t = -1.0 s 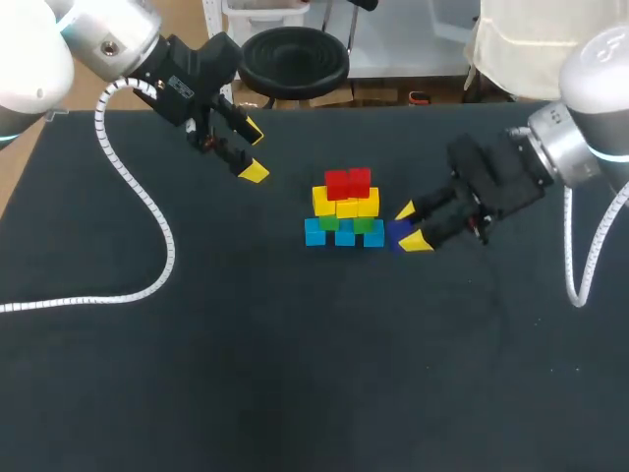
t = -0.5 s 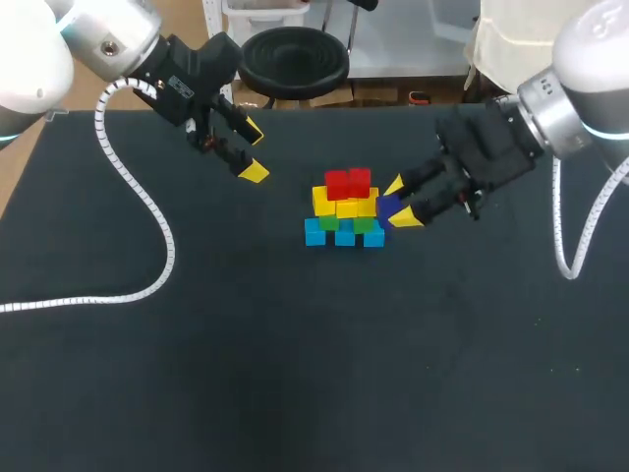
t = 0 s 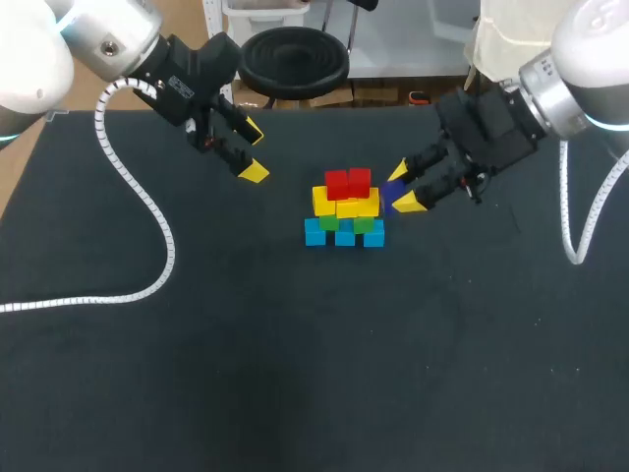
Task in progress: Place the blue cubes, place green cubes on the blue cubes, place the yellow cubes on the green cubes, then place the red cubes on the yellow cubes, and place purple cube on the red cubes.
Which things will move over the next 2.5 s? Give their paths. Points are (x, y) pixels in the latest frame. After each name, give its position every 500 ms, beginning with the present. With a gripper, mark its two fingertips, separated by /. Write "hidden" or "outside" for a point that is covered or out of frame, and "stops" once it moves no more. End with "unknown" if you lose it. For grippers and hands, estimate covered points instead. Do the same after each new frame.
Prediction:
purple cube: (393, 197) (378, 173) (366, 160) (363, 164) (357, 165) (352, 166)
robot's right gripper: (396, 204)/(392, 186) (380, 180)/(376, 164) (368, 169)/(364, 153) (364, 173)/(360, 157) (355, 180)/(352, 166) (350, 173)/(347, 160)

